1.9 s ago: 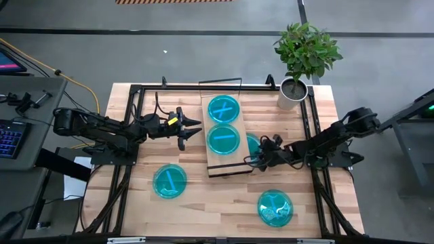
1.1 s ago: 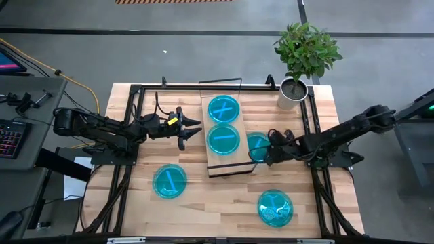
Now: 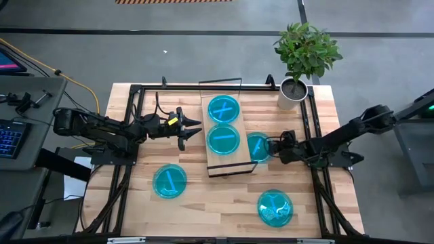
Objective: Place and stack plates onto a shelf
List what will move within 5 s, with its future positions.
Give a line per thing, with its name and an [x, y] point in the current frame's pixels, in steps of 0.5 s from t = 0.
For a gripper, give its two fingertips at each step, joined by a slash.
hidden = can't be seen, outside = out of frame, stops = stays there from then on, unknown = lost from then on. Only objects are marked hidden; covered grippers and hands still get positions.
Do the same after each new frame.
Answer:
teal translucent plate: [257, 147] [259, 146] [261, 143] [261, 136] [249, 133] [232, 135] [227, 138] [225, 140] stops
robot's left gripper: [202, 123]/[203, 129] [202, 123]/[203, 129] [202, 123]/[203, 129] [202, 123]/[203, 129] [202, 122]/[202, 128] [202, 122]/[202, 128] [202, 122]/[202, 128] [202, 122]/[202, 128] [202, 122]/[202, 128] [202, 122]/[202, 128] [197, 147]/[197, 153]
robot's right gripper: [268, 142]/[272, 142] [270, 142]/[270, 142] [272, 137]/[272, 137] [280, 123]/[280, 123] [261, 127]/[261, 127] [245, 126]/[245, 126] [234, 129]/[234, 129] [234, 129]/[234, 129] [235, 128]/[238, 125] [249, 128]/[254, 122] [255, 130]/[261, 124]

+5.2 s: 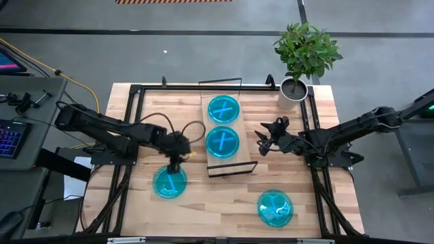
teal translucent plate: [170, 181] [170, 181] [170, 181] [170, 181] [170, 177] [175, 158] [180, 140] [196, 104] [223, 104] [227, 105] [226, 107]
robot's left gripper: [185, 155]/[185, 161] [177, 159]/[176, 165] [177, 162]/[175, 167] [177, 164]/[175, 169] [176, 165]/[176, 166] [178, 158]/[178, 158] [176, 132]/[176, 132] [181, 94]/[181, 94] [213, 94]/[213, 94] [214, 95]/[214, 95] [212, 98]/[212, 98]

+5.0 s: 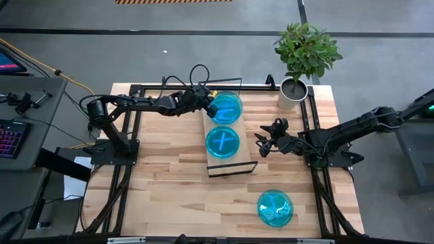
robot's left gripper: [212, 98]/[212, 98] [211, 98]/[212, 100] [210, 91]/[214, 95] [203, 112]/[205, 119] [204, 123]/[204, 130] [204, 128]/[204, 136] stops
robot's right gripper: [255, 134]/[260, 128] [256, 132]/[261, 126] [256, 129]/[261, 124] [255, 136]/[259, 129] [277, 177]/[281, 173] [282, 191]/[286, 187] [280, 197]/[285, 192] [283, 194]/[285, 191] [286, 189]/[286, 189] [282, 191]/[282, 191] [276, 186]/[278, 184]

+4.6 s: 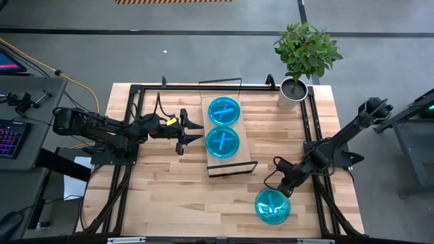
teal translucent plate: [273, 206] [273, 206] [273, 206] [272, 207] [271, 208] [268, 209] [247, 174] [235, 146] [229, 129] [223, 139] [223, 140]
robot's left gripper: [204, 128]/[204, 135] [205, 129]/[204, 136] [205, 129]/[204, 136] [205, 128]/[205, 135] [205, 128]/[205, 135] [205, 126]/[205, 134] [203, 125]/[203, 132] [198, 121]/[198, 129] [194, 120]/[194, 128] stops
robot's right gripper: [281, 189]/[281, 189] [274, 184]/[277, 181] [270, 190]/[273, 185] [269, 193]/[271, 188] [274, 191]/[274, 190] [273, 191]/[273, 191] [257, 171]/[257, 171] [251, 113]/[251, 113] [241, 118]/[241, 118] [236, 125]/[236, 125] [234, 128]/[234, 127]

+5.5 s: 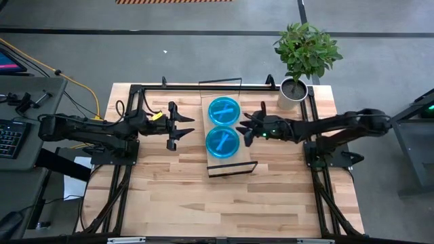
robot's left gripper: [195, 121]/[195, 128] [195, 121]/[195, 129] [195, 121]/[195, 129] [195, 121]/[195, 129] [196, 122]/[196, 130] [195, 129]/[195, 134] [180, 140]/[180, 140] [178, 144]/[178, 144] [178, 144]/[178, 144] [178, 144]/[178, 144] [176, 149]/[176, 149]
robot's right gripper: [236, 127]/[240, 123] [250, 148]/[251, 148] [252, 158]/[252, 158] [252, 166]/[252, 166] [252, 170]/[252, 170] [260, 156]/[260, 156] [261, 155]/[261, 155] [264, 157]/[264, 157] [266, 149]/[266, 149] stops

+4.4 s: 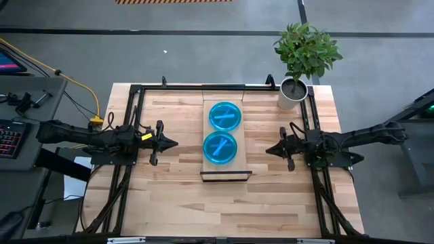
robot's right gripper: [266, 151]/[266, 151] [266, 150]/[266, 150] [266, 149]/[266, 149] [270, 146]/[270, 146] stops

